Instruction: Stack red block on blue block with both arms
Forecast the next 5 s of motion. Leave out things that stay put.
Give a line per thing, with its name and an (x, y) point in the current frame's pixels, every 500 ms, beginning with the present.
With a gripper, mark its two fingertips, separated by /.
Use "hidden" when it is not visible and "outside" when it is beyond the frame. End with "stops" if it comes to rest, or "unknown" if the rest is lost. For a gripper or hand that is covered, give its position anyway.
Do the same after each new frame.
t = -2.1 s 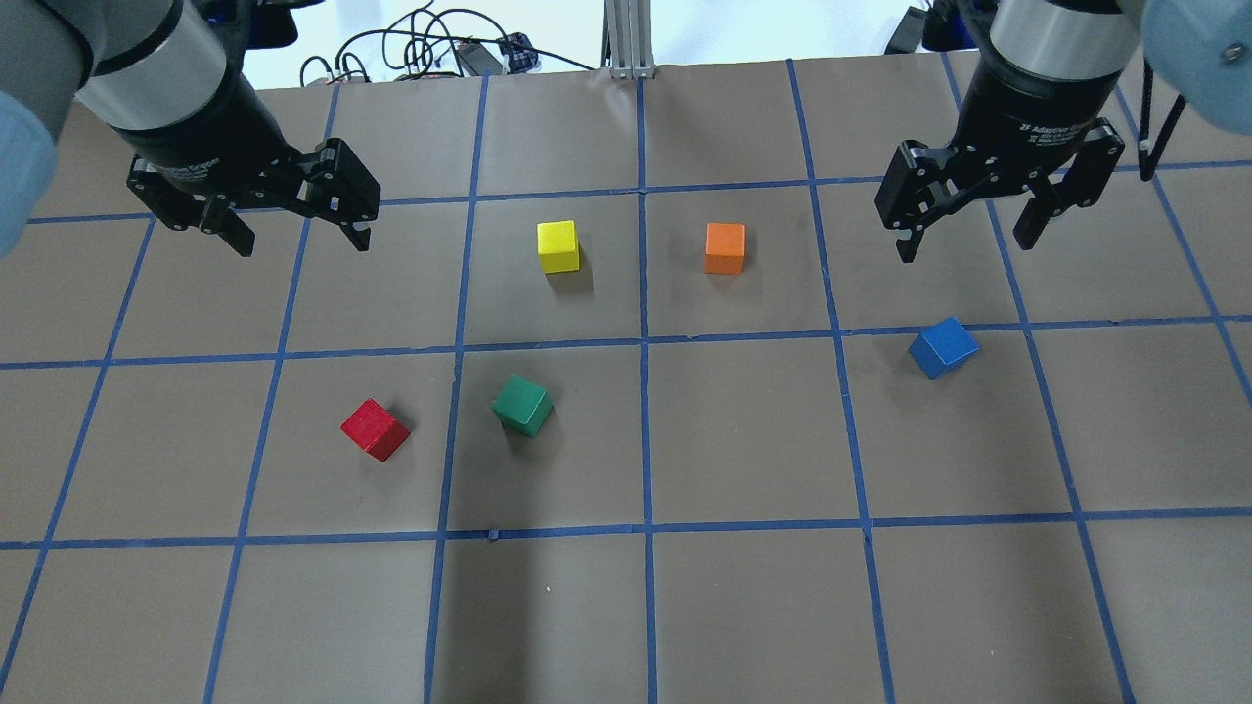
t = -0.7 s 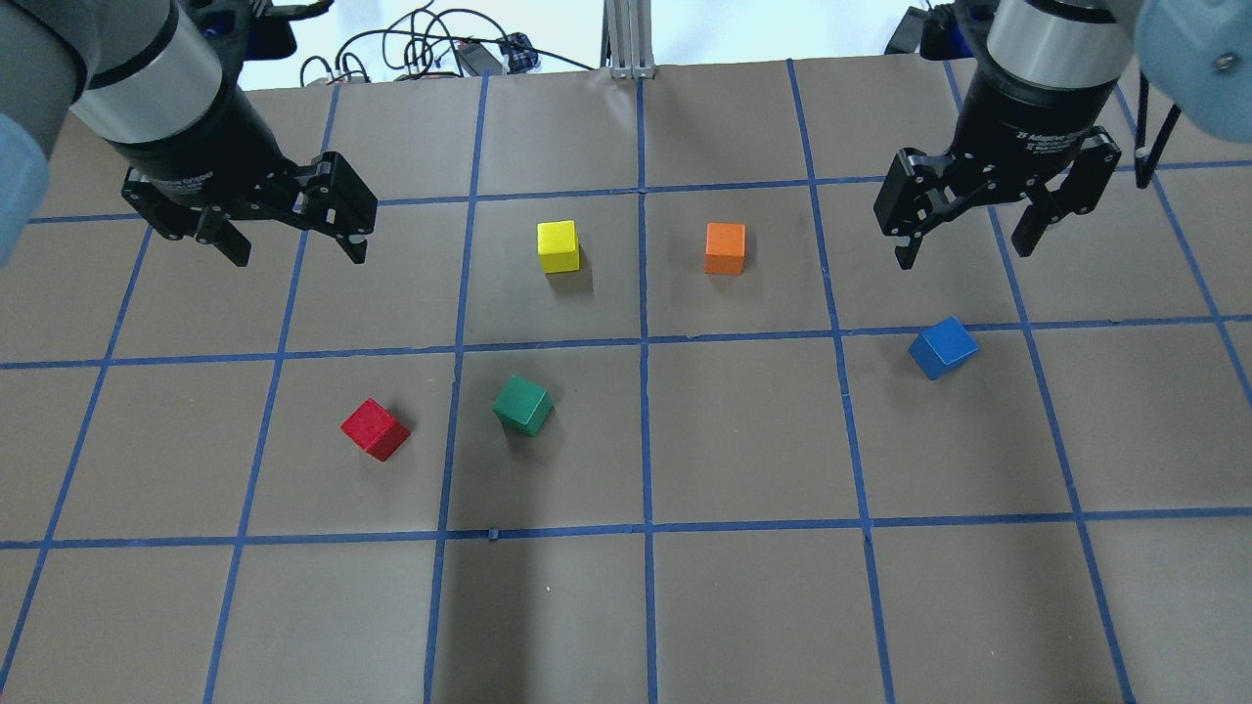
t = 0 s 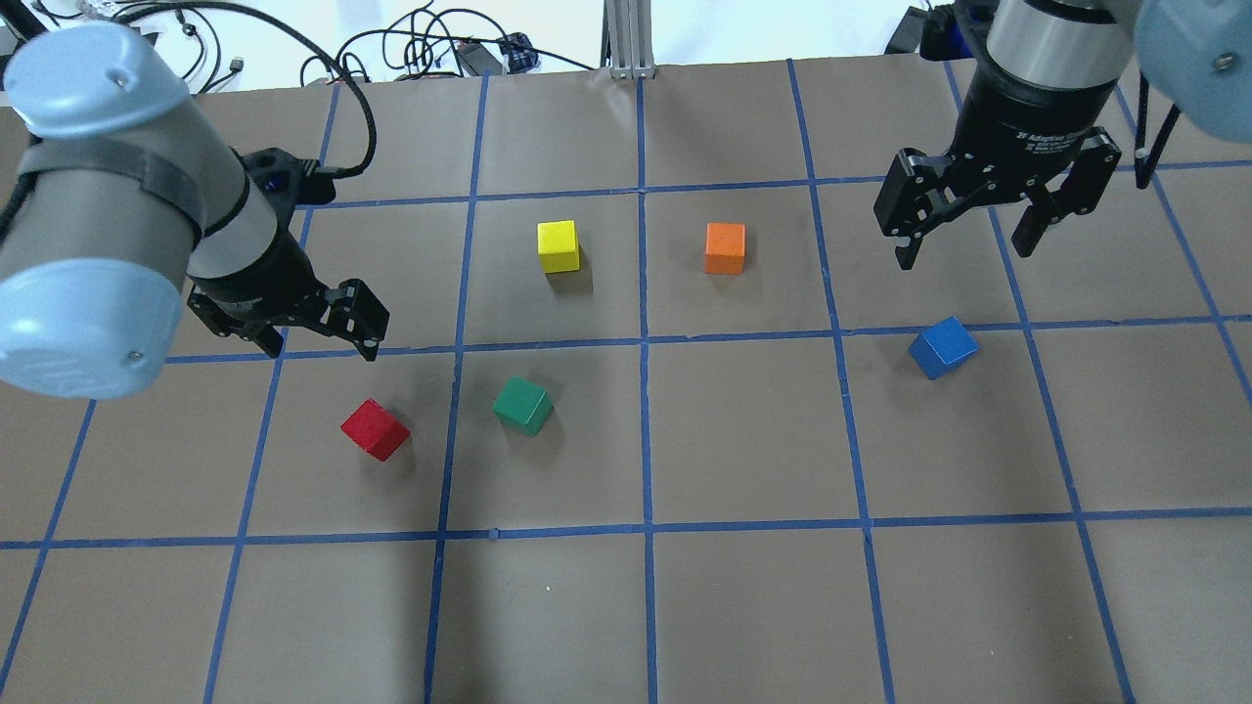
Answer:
red block: (376, 430) (376, 430) (376, 430) (375, 430) (382, 408) (399, 359) (444, 312) (569, 308) (625, 322) (640, 321) (640, 321)
robot's left gripper: (282, 351)/(369, 353) (301, 405)/(377, 407) (323, 423)/(393, 429) (334, 433)/(402, 439) (350, 429)/(391, 432) (354, 390)/(396, 391) (421, 322)/(465, 317) (553, 317)/(595, 306) (605, 334)/(644, 323) (602, 324)/(666, 311) (515, 280)/(591, 271)
robot's right gripper: (906, 261)/(1014, 250) (905, 261)/(1013, 250) (904, 260)/(1012, 249) (906, 258)/(1013, 247) (906, 258)/(1013, 246) (906, 259)/(1014, 247) (906, 258)/(1014, 246) (924, 253)/(1032, 244) (940, 246)/(1048, 239) (923, 232)/(1024, 227) (890, 234)/(985, 227)

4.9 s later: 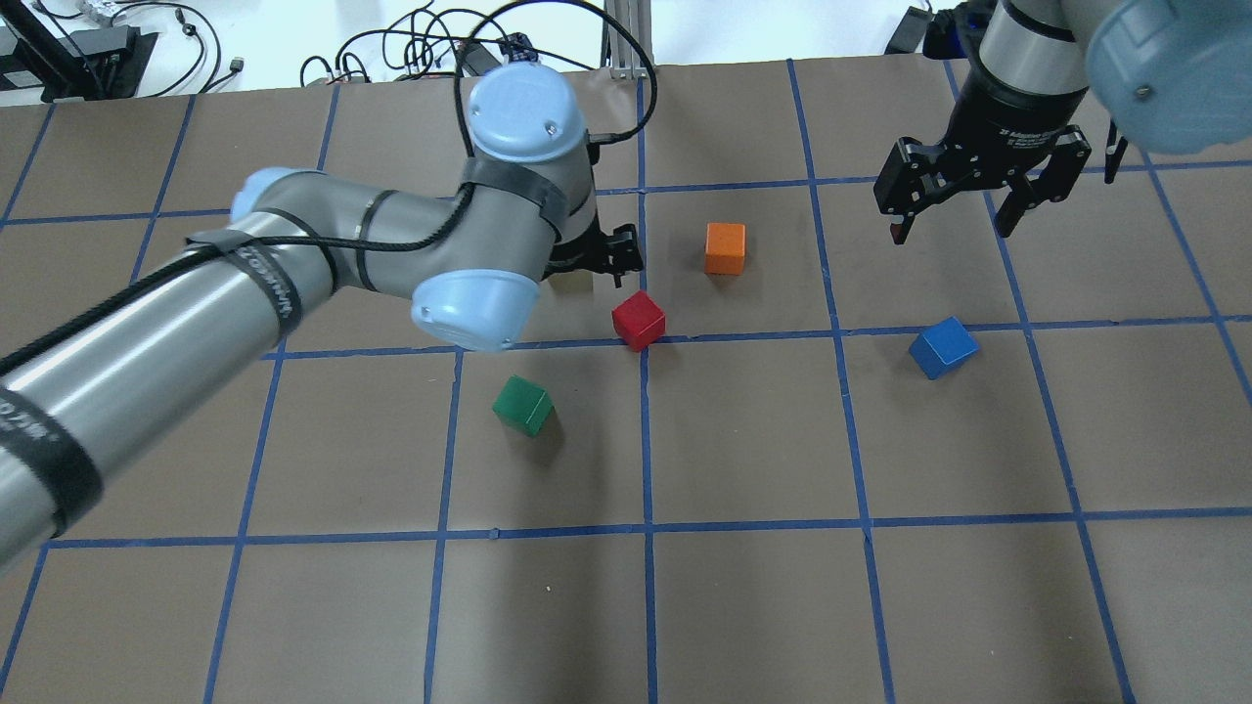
red block: (640, 321) (640, 321) (640, 321) (640, 321) (640, 321) (641, 319) (644, 314) (646, 309) (705, 276) (844, 259) (940, 281)
robot's left gripper: (538, 289)/(613, 279) (371, 244)/(461, 242) (290, 240)/(394, 239) (287, 221)/(390, 218) (285, 211)/(391, 208) (295, 228)/(400, 226) (302, 241)/(407, 241) (283, 233)/(390, 233) stops
robot's right gripper: (899, 235)/(995, 229) (798, 218)/(882, 208) (687, 250)/(762, 228) (638, 287)/(705, 259) (627, 301)/(688, 270) (619, 321)/(677, 289) (619, 328)/(675, 297) (630, 324)/(664, 306) (673, 283)/(712, 266) (834, 249)/(880, 239) (933, 284)/(976, 271)

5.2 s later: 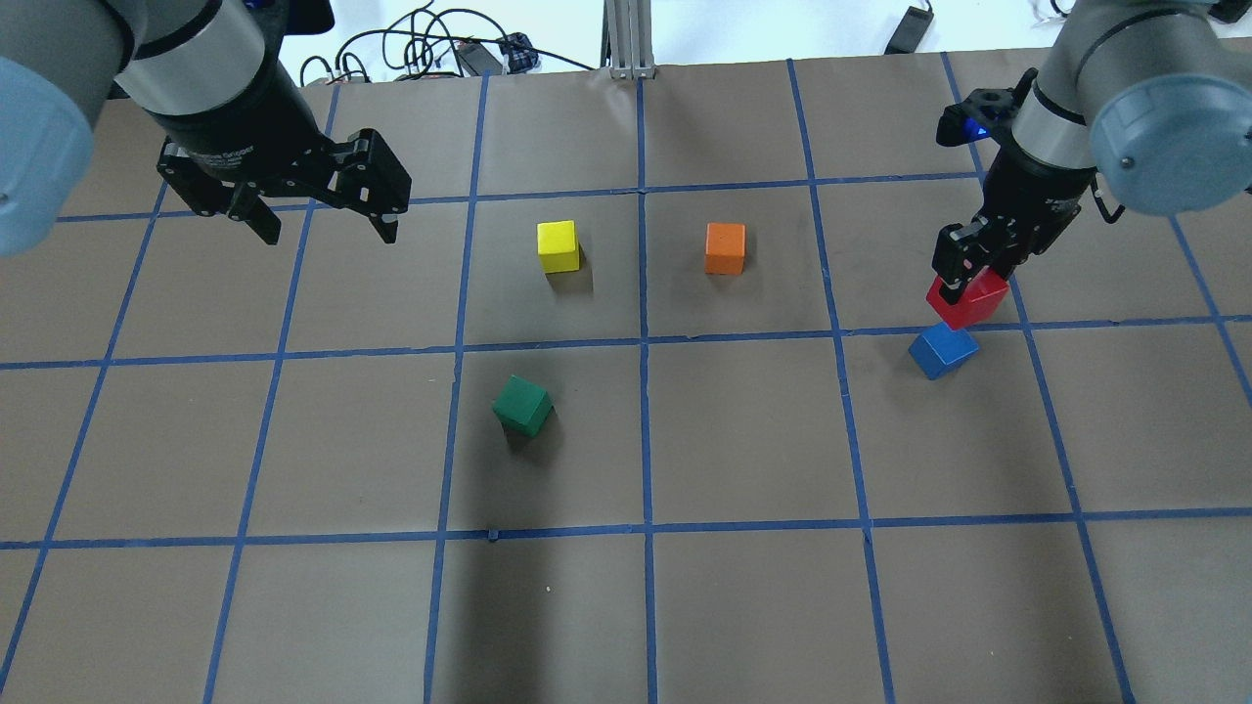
red block: (968, 295) (972, 305) (972, 317) (970, 323) stops
robot's right gripper: (950, 295)/(991, 282) (968, 312)/(1004, 295) (961, 321)/(996, 304) (958, 325)/(993, 308) (953, 330)/(987, 313) (951, 331)/(986, 314) (948, 333)/(988, 314) (942, 328)/(1002, 300) (965, 286)/(1038, 268) (947, 241)/(1043, 239) (834, 248)/(936, 251)

